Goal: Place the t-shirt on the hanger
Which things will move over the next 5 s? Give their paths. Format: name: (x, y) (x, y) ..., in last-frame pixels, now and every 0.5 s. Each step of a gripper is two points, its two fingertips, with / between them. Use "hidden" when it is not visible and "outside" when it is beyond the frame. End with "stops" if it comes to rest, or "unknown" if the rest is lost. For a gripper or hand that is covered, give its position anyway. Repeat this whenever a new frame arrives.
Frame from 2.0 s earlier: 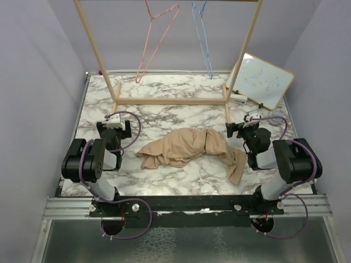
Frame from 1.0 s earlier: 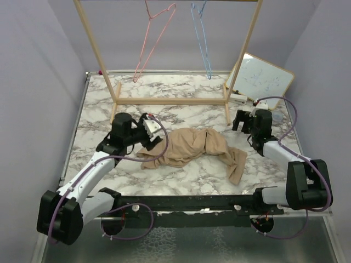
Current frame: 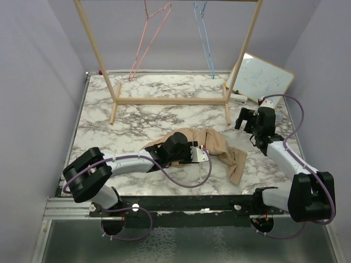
tan t-shirt: (192, 149) (192, 148) (193, 147) (193, 147) (193, 149) (191, 148) (188, 148) (185, 147) (183, 146) (182, 145) (182, 143)
robot's left gripper: (194, 149)/(195, 157) (196, 150)/(197, 150) (194, 120)/(194, 120) (187, 121)/(191, 133) (194, 123)/(199, 134) (184, 123)/(189, 131) (176, 121)/(177, 121) (171, 132)/(171, 133) (170, 131)/(171, 132) (170, 126)/(171, 127) (167, 127)/(168, 128)
robot's right gripper: (238, 121)/(256, 125) (238, 122)/(257, 126) (239, 124)/(257, 127) (239, 124)/(258, 127) (238, 125)/(257, 127) (238, 125)/(257, 128) (238, 121)/(257, 123) (228, 123)/(244, 121) (197, 143)/(210, 132) (200, 135)/(205, 132) (203, 122)/(204, 122)

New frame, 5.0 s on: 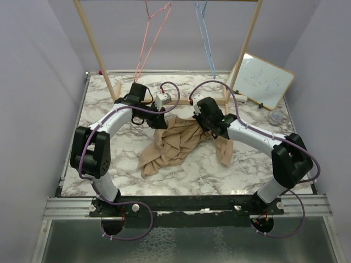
tan t-shirt: (182, 143) (184, 151) (186, 158) (187, 158) (187, 158) (185, 157) (182, 154) stops
robot's left gripper: (166, 126)/(167, 127) (161, 137)/(162, 138) (165, 135)/(166, 144) (170, 137)/(169, 152) (173, 146)/(172, 161) (171, 149)/(171, 150) (163, 130)/(163, 130) (169, 125)/(169, 125) (168, 136)/(168, 137) stops
robot's right gripper: (203, 123)/(204, 122) (205, 142)/(206, 142) (202, 150)/(205, 148) (199, 148)/(203, 145) (198, 148)/(202, 145) (199, 150)/(202, 148) (198, 147)/(201, 145) (195, 134)/(203, 129) (202, 128)/(212, 122) (205, 145)/(216, 139) (203, 136)/(204, 136)

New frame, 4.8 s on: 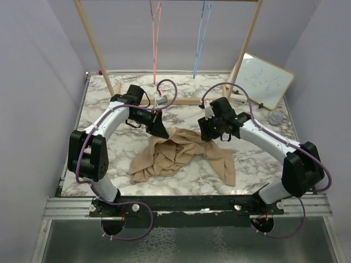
robot's left gripper: (169, 136)/(169, 137) (160, 128)/(165, 137) (162, 126)/(166, 137) (161, 128)/(161, 129) (151, 128)/(151, 129) (145, 137)/(146, 138) (152, 127)/(152, 127) (154, 127)/(154, 128) (154, 131)/(154, 131) stops
robot's right gripper: (202, 138)/(209, 135) (204, 134)/(204, 134) (204, 135)/(205, 134) (205, 136)/(205, 136) (208, 137)/(209, 137) (209, 143)/(210, 143) (204, 130)/(214, 126) (205, 60)/(222, 57) (189, 44)/(205, 43) (199, 39)/(210, 39) (204, 41)/(212, 41)

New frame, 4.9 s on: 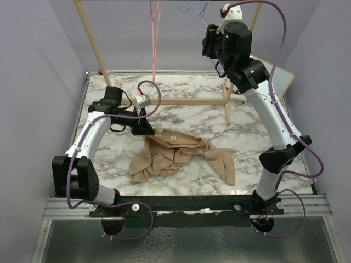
tan t-shirt: (178, 154) (178, 154) (178, 154) (178, 153) (177, 151) (176, 149) (176, 148) (176, 148) (174, 149) stops
blue wire hanger: (203, 36) (205, 36) (210, 35) (213, 41) (212, 77) (210, 107) (204, 116) (199, 124) (197, 125) (195, 126) (194, 128)
robot's left gripper: (155, 132)/(156, 133) (156, 133)/(156, 134) (156, 132)/(156, 133) (156, 131)/(156, 131) (154, 125)/(154, 125) (152, 118)/(153, 118) (153, 112)/(153, 113) (153, 118)/(153, 118) stops
robot's right gripper: (203, 41)/(213, 41) (205, 43)/(206, 43) (207, 36)/(208, 36) (213, 42)/(214, 42) (220, 74)/(221, 74) (220, 114)/(221, 113) (214, 129)/(214, 129) (209, 127)/(209, 127) (208, 128)/(208, 128) (201, 131)/(201, 130) (202, 138)/(202, 137)

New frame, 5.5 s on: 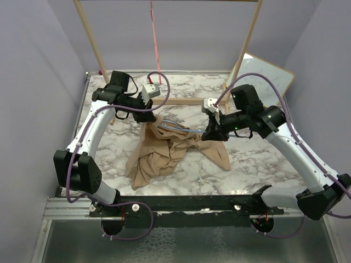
tan t-shirt: (172, 149) (167, 147) (162, 145) (161, 144) (161, 145) (160, 146) (159, 146) stops
blue wire hanger: (194, 129) (193, 124) (193, 118) (195, 115) (193, 120) (191, 124) (190, 125) (189, 126) (189, 125) stops
robot's left gripper: (156, 119)/(156, 120) (160, 119)/(160, 120) (155, 116)/(156, 117) (160, 113)/(160, 114) (163, 110)/(163, 110) (162, 116)/(162, 117) (162, 117)/(162, 118) (163, 117)/(164, 120) (165, 121)/(165, 123) (147, 117)/(153, 124) (155, 129)/(162, 133)
robot's right gripper: (201, 139)/(201, 138) (197, 133)/(197, 133) (202, 122)/(202, 122) (208, 118)/(208, 118) (203, 127)/(203, 126) (197, 129)/(197, 129) (195, 130)/(195, 130) (195, 132)/(195, 131) (196, 131)/(196, 130) (194, 133)/(194, 132) (193, 131)/(193, 130)

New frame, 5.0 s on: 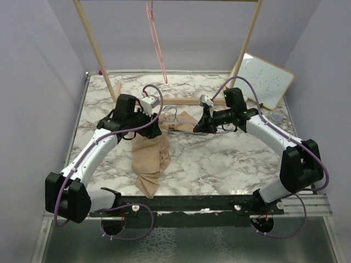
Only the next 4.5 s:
robot's left gripper: (155, 129)/(162, 133) (145, 142)/(151, 144) (144, 135)/(147, 136) (153, 131)/(164, 133) (154, 137)/(155, 138) (140, 129)/(140, 129) (116, 141)/(117, 142) (117, 122)/(125, 134) (111, 121)/(124, 127) (114, 115)/(125, 118)

